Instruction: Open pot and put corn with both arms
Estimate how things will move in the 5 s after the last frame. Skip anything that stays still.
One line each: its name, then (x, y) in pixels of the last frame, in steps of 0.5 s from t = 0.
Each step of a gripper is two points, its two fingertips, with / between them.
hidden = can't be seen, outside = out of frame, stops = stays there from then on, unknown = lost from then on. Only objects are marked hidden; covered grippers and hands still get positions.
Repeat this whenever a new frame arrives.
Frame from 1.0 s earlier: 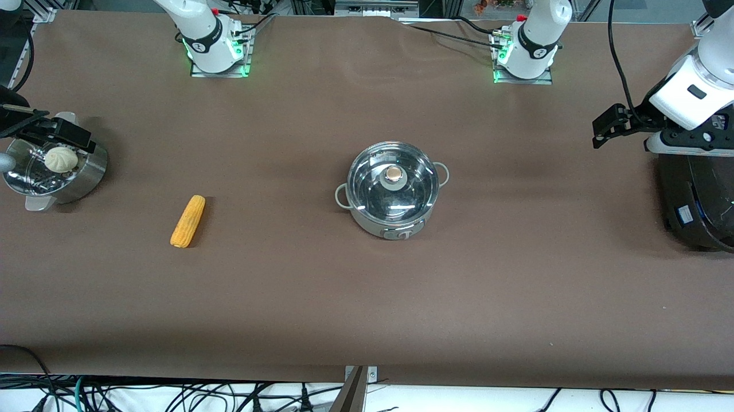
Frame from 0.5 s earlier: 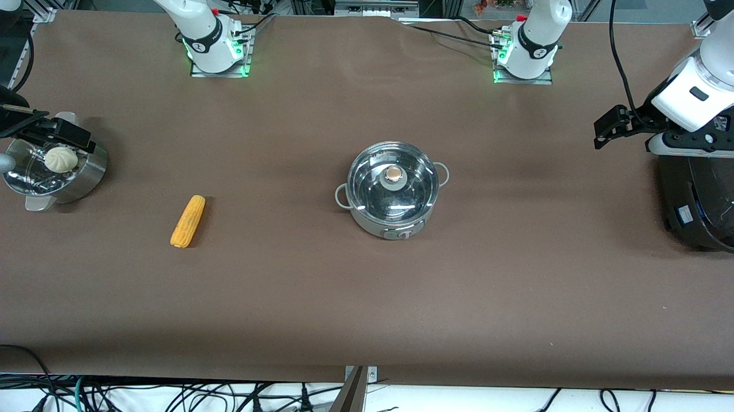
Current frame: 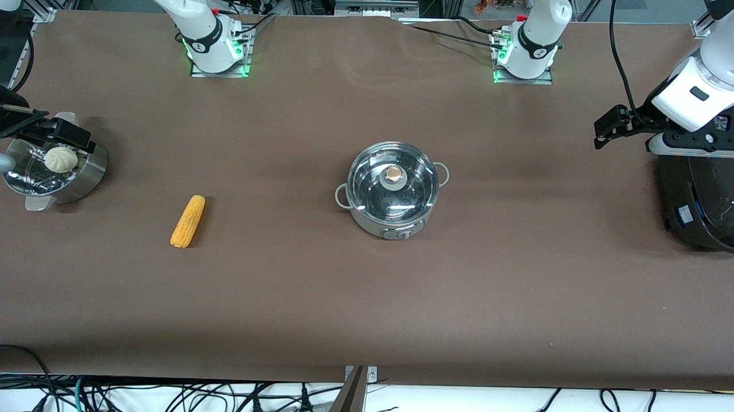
yellow corn cob: (188, 222) (188, 222) (188, 222) (188, 222) (188, 222) (176, 214) (163, 206) (212, 201) (262, 196) (362, 187) (385, 189)
glass pot lid: (393, 182) (393, 182) (393, 182) (393, 182) (393, 182) (393, 182) (393, 182) (434, 185) (476, 189) (538, 212) (522, 216)
robot's left gripper: (598, 144)/(645, 147) (596, 144)/(644, 147) (590, 145)/(637, 148) (534, 142)/(578, 150) (429, 162)/(466, 166) (380, 169)/(414, 168) (381, 181)/(410, 180) (384, 180)/(402, 180) (424, 167)/(444, 168) (532, 210)/(552, 215) (516, 211)/(534, 218)
robot's right gripper: (44, 142)/(91, 149) (44, 144)/(90, 151) (86, 184)/(126, 190) (146, 215)/(177, 220) (168, 218)/(197, 221) (185, 223)/(203, 225) (164, 207)/(175, 208) (157, 202)/(169, 203) (225, 198)/(236, 200) (359, 190)/(370, 192) (385, 192)/(397, 194)

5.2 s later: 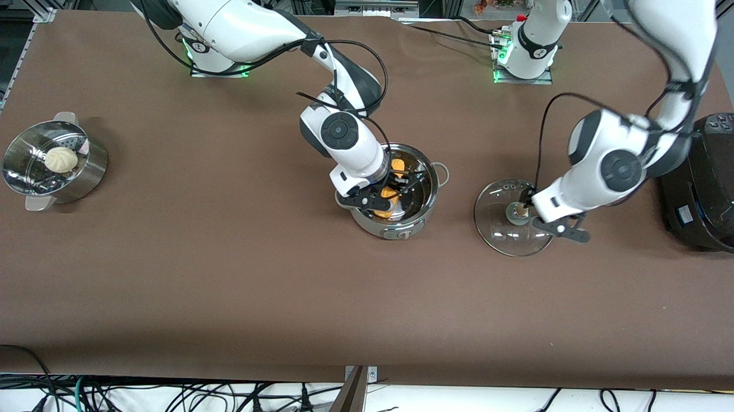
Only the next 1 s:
robot's left gripper: (528, 204)/(556, 213) (574, 140)/(623, 144) (578, 151)/(625, 153)
robot's right gripper: (385, 190)/(401, 192) (347, 178)/(382, 183) (147, 189)/(190, 197)

